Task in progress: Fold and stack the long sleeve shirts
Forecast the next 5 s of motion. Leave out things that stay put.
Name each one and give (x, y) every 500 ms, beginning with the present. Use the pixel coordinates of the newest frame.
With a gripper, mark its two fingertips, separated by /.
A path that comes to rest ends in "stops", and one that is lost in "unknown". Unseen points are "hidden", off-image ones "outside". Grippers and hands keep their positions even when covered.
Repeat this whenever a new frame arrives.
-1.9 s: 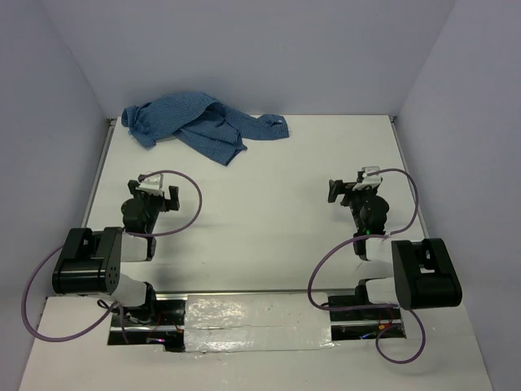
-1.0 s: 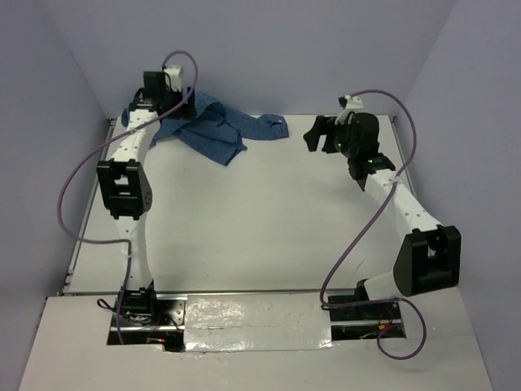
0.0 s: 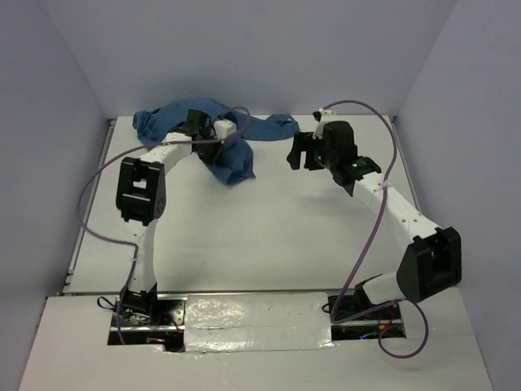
blue checked shirt: (212, 135) (251, 204) (252, 205) (252, 205) (252, 205) (215, 160) (220, 175) (228, 188) (229, 188) (236, 185) (250, 175)
robot's left gripper: (223, 164)/(223, 164) (191, 173)/(203, 192) (157, 179)/(177, 174) (133, 180)/(153, 173) (130, 181)/(152, 174) (88, 144)/(111, 135) (151, 114)/(173, 120) (132, 196)/(152, 206) (167, 234)/(177, 256) (174, 228)/(174, 228) (149, 142)/(149, 142)
robot's right gripper: (288, 158)/(310, 155) (278, 150)/(300, 144) (205, 186)/(220, 166) (187, 211)/(202, 192) (189, 195)/(189, 195) (183, 62)/(183, 62) (324, 123)/(343, 134) (309, 181)/(320, 186) (313, 167)/(330, 177) (323, 173)/(323, 173) (350, 136)/(350, 136)

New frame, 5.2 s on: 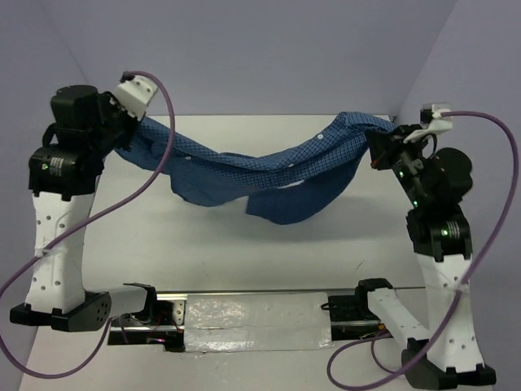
blue checked shirt: (257, 169) (225, 162) (239, 183) (239, 184) (239, 184) (239, 184) (241, 178) (230, 146) (188, 126) (179, 158) (181, 177)
robot's left gripper: (132, 119)/(132, 119) (124, 83)/(125, 84) (150, 142)/(169, 151) (173, 217)/(179, 240) (177, 199)/(186, 221) (179, 213)/(186, 237) (182, 212)/(182, 213) (152, 93)/(152, 93) (128, 45)/(128, 45) (163, 198)/(163, 198) (159, 226)/(159, 226)
robot's right gripper: (367, 129)/(367, 129) (336, 108)/(336, 108) (319, 136)/(340, 143) (301, 199)/(323, 205) (288, 214)/(310, 219) (300, 216)/(300, 216) (298, 207)/(298, 207) (326, 61)/(326, 61) (376, 41)/(376, 41) (293, 132)/(312, 134) (245, 152)/(264, 156)

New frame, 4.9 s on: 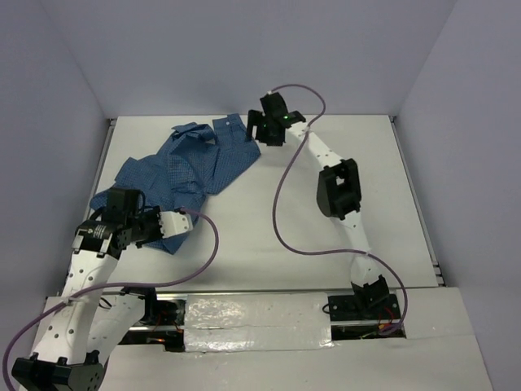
blue checked shirt: (181, 177) (181, 177) (181, 177) (192, 185) (204, 190) (207, 191) (213, 197) (241, 173) (268, 81) (274, 92) (261, 170)
robot's left gripper: (158, 228)/(158, 228) (159, 218)/(159, 218) (158, 213)/(158, 213) (158, 212)/(158, 212) (158, 213)/(158, 213) (158, 215)/(158, 215) (149, 212)/(149, 212) (153, 183)/(153, 183) (163, 20)/(163, 20) (160, 54)/(160, 54) (165, 207)/(165, 207)
robot's right gripper: (246, 141)/(266, 144) (236, 158)/(251, 165) (244, 164)/(244, 164) (262, 216)/(280, 212) (261, 194)/(281, 191) (248, 192)/(266, 187) (263, 208)/(263, 208) (276, 175)/(276, 175) (356, 4)/(356, 4) (355, 50)/(355, 50) (320, 191)/(320, 191)

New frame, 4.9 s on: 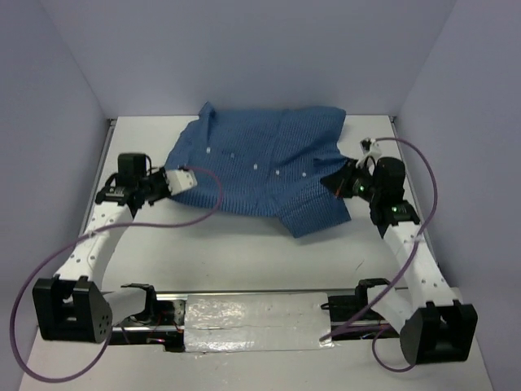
blue checked shirt: (263, 165) (254, 180) (251, 175) (251, 175) (251, 175) (252, 177) (263, 144) (283, 79) (261, 148) (245, 190) (240, 191)
robot's left gripper: (165, 185)/(165, 185) (164, 218)/(164, 218) (169, 198)/(169, 198) (169, 198)/(169, 198) (168, 196)/(168, 196) (160, 203)/(160, 203) (183, 148)/(183, 148) (162, 13)/(162, 13) (170, 185)/(170, 185) (161, 235)/(161, 235) (156, 244)/(156, 244)
robot's right gripper: (322, 178)/(322, 178) (293, 168)/(294, 168) (296, 144)/(317, 150) (322, 213)/(339, 223) (326, 215)/(326, 215) (343, 204)/(343, 204) (315, 126)/(315, 126) outside (366, 123)/(366, 123) (336, 202)/(336, 202) (324, 180)/(324, 180)

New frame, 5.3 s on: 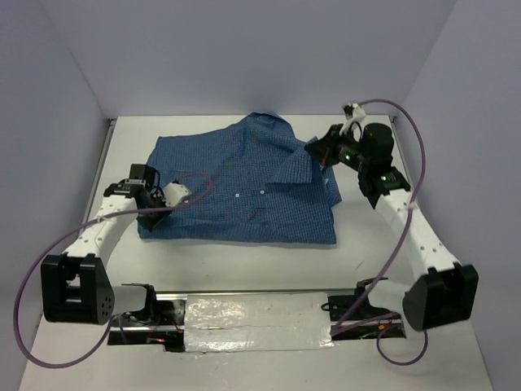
robot's left gripper: (156, 227)/(156, 227) (148, 214)/(153, 217) (145, 191)/(155, 198) (154, 197)/(164, 203) (160, 202)/(160, 202) (154, 198)/(155, 199) (152, 199)/(159, 201) (154, 198)/(154, 198) (144, 199)/(144, 199) (143, 204)/(143, 204) (125, 200)/(144, 202)
robot's right gripper: (306, 146)/(306, 146) (294, 119)/(294, 119) (283, 117)/(283, 117) (283, 119)/(283, 119) (286, 123)/(286, 123) (291, 126)/(291, 126) (291, 129)/(291, 129) (291, 130)/(291, 130) (296, 124)/(296, 124) (283, 122)/(283, 122) (278, 103)/(300, 103)

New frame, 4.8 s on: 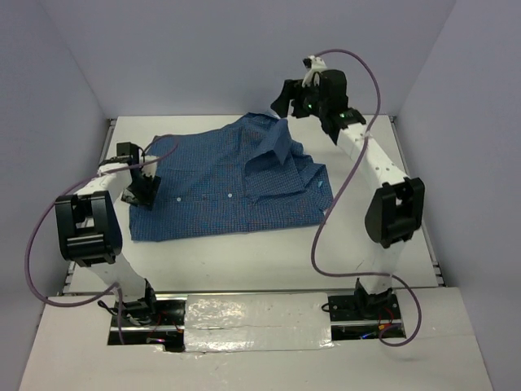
blue checked shirt: (231, 182) (231, 182) (231, 182) (231, 180) (233, 148) (253, 96) (238, 179) (237, 199) stops
robot's left gripper: (136, 205)/(150, 208) (121, 225)/(141, 226) (127, 238)/(146, 238) (151, 236)/(151, 236) (135, 137)/(135, 137) (137, 103)/(137, 103) (144, 230)/(144, 230) (131, 252)/(140, 254) (121, 170)/(133, 174) (142, 194)/(153, 195) (143, 197)/(154, 199)
robot's right gripper: (272, 106)/(290, 103) (314, 182)/(334, 188) (304, 209)/(320, 217) (311, 215)/(311, 215) (293, 120)/(293, 120) (327, 59)/(327, 59) (321, 227)/(321, 227) (321, 234)/(334, 245) (328, 150)/(336, 154) (283, 122)/(293, 130) (279, 136)/(288, 143)

